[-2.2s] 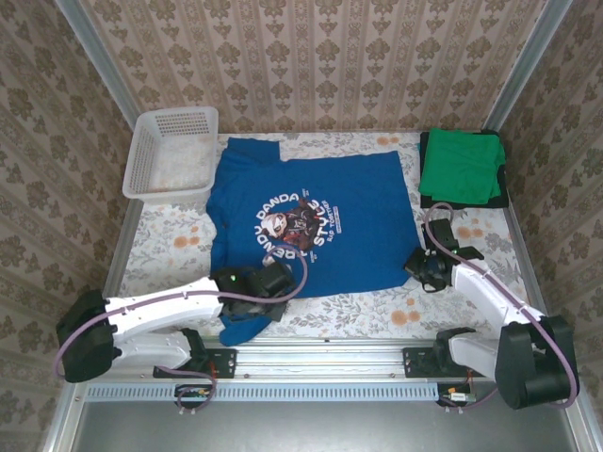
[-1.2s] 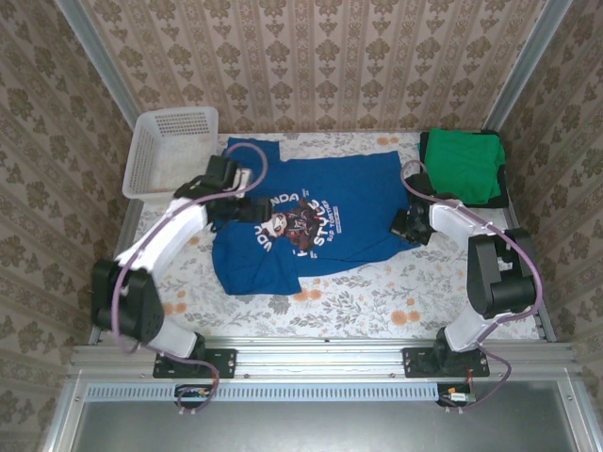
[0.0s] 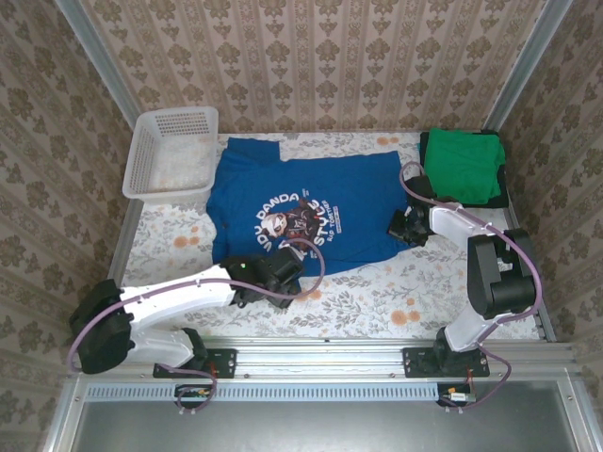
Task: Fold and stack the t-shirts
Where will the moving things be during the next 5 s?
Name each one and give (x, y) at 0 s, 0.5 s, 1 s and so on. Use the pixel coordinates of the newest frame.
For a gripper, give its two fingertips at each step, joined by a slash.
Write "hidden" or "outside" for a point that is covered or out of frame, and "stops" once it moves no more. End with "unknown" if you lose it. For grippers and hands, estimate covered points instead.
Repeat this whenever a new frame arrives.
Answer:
robot's left gripper: (265, 271)/(288, 289) (292, 285)/(303, 299) (285, 270)/(285, 270) (239, 254)/(240, 254) (207, 226)/(208, 226) (222, 199)/(223, 199) (225, 240)/(225, 240) (216, 261)/(216, 261) (218, 248)/(219, 248) (224, 216)/(224, 216) (231, 195)/(232, 195)
robot's right gripper: (395, 236)/(396, 236) (396, 238)/(397, 238) (398, 239)/(399, 240) (409, 237)/(410, 237) (409, 231)/(410, 231) (402, 221)/(403, 222) (410, 246)/(411, 247) (416, 254)/(417, 255) (417, 264)/(418, 264) (413, 247)/(414, 247) (408, 236)/(410, 236)

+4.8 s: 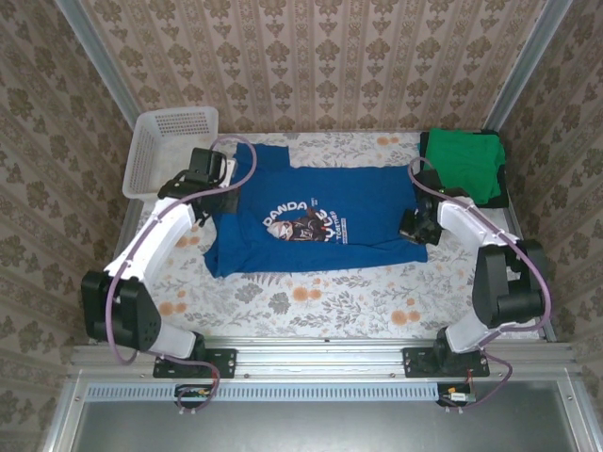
robot's left gripper: (229, 198)/(230, 198) (234, 194)/(235, 194) (240, 185)/(241, 185) (229, 187)/(243, 190) (234, 256)/(246, 256) (225, 256)/(236, 254) (218, 264)/(228, 261) (219, 247)/(231, 245) (247, 238)/(261, 236) (260, 229)/(260, 229) (269, 204)/(277, 204)
robot's right gripper: (409, 238)/(410, 238) (411, 230)/(416, 232) (402, 236)/(412, 239) (397, 239)/(404, 241) (409, 223)/(415, 225) (387, 251)/(395, 253) (409, 257)/(418, 262) (403, 252)/(413, 258) (400, 239)/(412, 245) stops

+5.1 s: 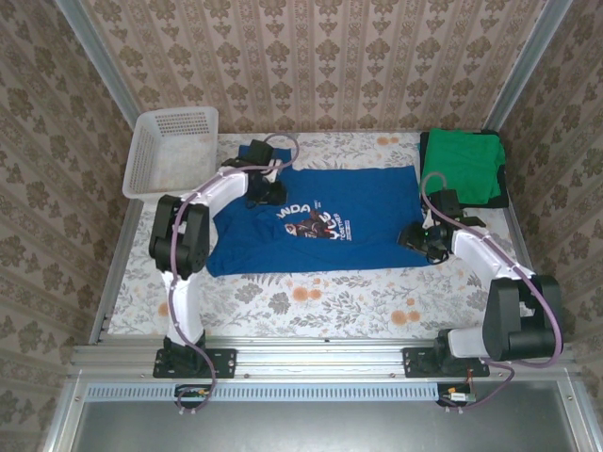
robot's left gripper: (274, 201)/(282, 201) (265, 205)/(284, 207) (269, 211)/(280, 213) (265, 214)/(279, 218) (270, 222)/(277, 226) (280, 209)/(282, 211) (263, 214)/(274, 219) (278, 209)/(279, 210) (284, 201)/(293, 208) (259, 207)/(277, 214) (240, 257)/(261, 257)
robot's right gripper: (402, 242)/(415, 248) (393, 242)/(407, 247) (392, 241)/(407, 247) (391, 240)/(406, 246) (391, 243)/(406, 249) (391, 245)/(406, 251) (391, 248)/(406, 253) (391, 248)/(406, 253) (391, 248)/(406, 254) (379, 219)/(395, 224) (353, 221)/(370, 225)

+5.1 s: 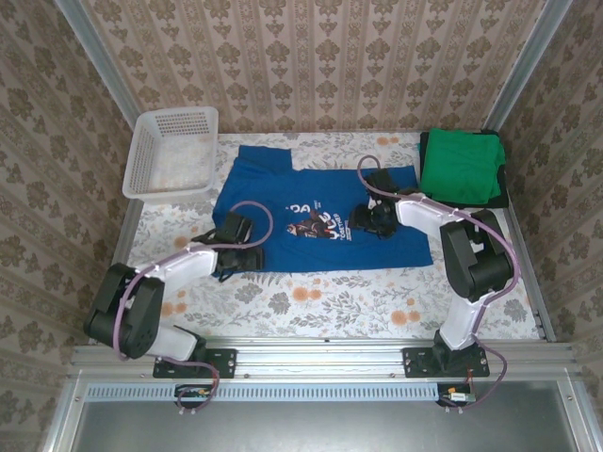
blue panda-print t-shirt: (316, 217) (318, 223) (321, 228) (320, 234) stops
robot's left gripper: (237, 260)/(258, 260) (224, 274)/(243, 270) (237, 246)/(257, 244) (233, 274)/(249, 271) (223, 232)/(243, 228) (240, 156)/(258, 154) (248, 165)/(265, 162) (249, 162)/(262, 160) (248, 161)/(256, 159) (259, 161)/(260, 161) (276, 142)/(276, 141)
robot's right gripper: (353, 225)/(370, 229) (359, 246)/(377, 250) (363, 243)/(382, 246) (369, 251)/(389, 254) (386, 211)/(407, 217) (395, 174)/(415, 177) (392, 180)/(411, 182) (392, 183)/(403, 185) (394, 185)/(395, 185) (392, 189)/(393, 190) (395, 179)/(396, 179)

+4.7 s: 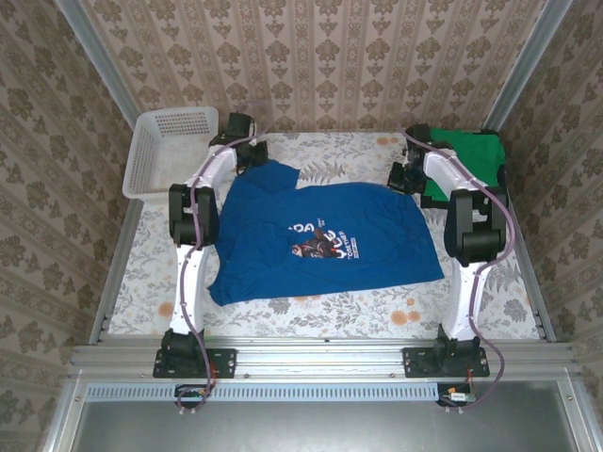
blue panda-print t-shirt: (319, 235) (319, 237) (318, 239) (318, 239) (318, 239) (318, 238) (318, 237) (318, 242) (317, 248) stops
robot's left gripper: (264, 159)/(265, 159) (270, 140)/(270, 140) (267, 170)/(269, 170) (251, 157)/(264, 156) (250, 158)/(263, 155) (258, 158)/(259, 158) (254, 158)/(255, 158) (245, 151)/(245, 151) (244, 171)/(251, 170) (243, 177)/(255, 176) (236, 180)/(246, 179)
robot's right gripper: (395, 189)/(396, 189) (394, 185)/(395, 185) (398, 201)/(398, 201) (396, 200)/(397, 200) (396, 200)/(397, 200) (396, 199)/(397, 200) (398, 196)/(399, 196) (404, 203)/(404, 203) (406, 216)/(407, 216) stops

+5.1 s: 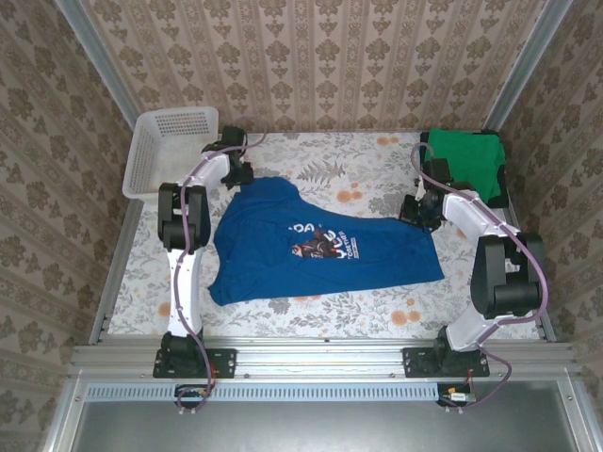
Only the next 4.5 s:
blue panda-print t-shirt: (317, 249) (316, 245) (317, 237) (321, 248) (322, 243) (325, 243) (327, 246) (330, 249) (330, 249) (326, 243)
robot's left gripper: (237, 182)/(247, 181) (247, 177)/(247, 177) (235, 148)/(235, 148) (224, 205)/(224, 205) (222, 192)/(223, 192) (222, 220)/(223, 220) (221, 222)/(222, 222) (221, 222)/(222, 222) (222, 222)/(222, 222) (213, 205)/(213, 205)
robot's right gripper: (405, 219)/(406, 220) (406, 214)/(406, 215) (406, 191)/(407, 191) (411, 214)/(412, 214) (405, 166)/(406, 166) (399, 221)/(413, 223) (393, 172)/(405, 174) (395, 180)/(406, 182) (399, 182)/(399, 182) (412, 185)/(413, 185)

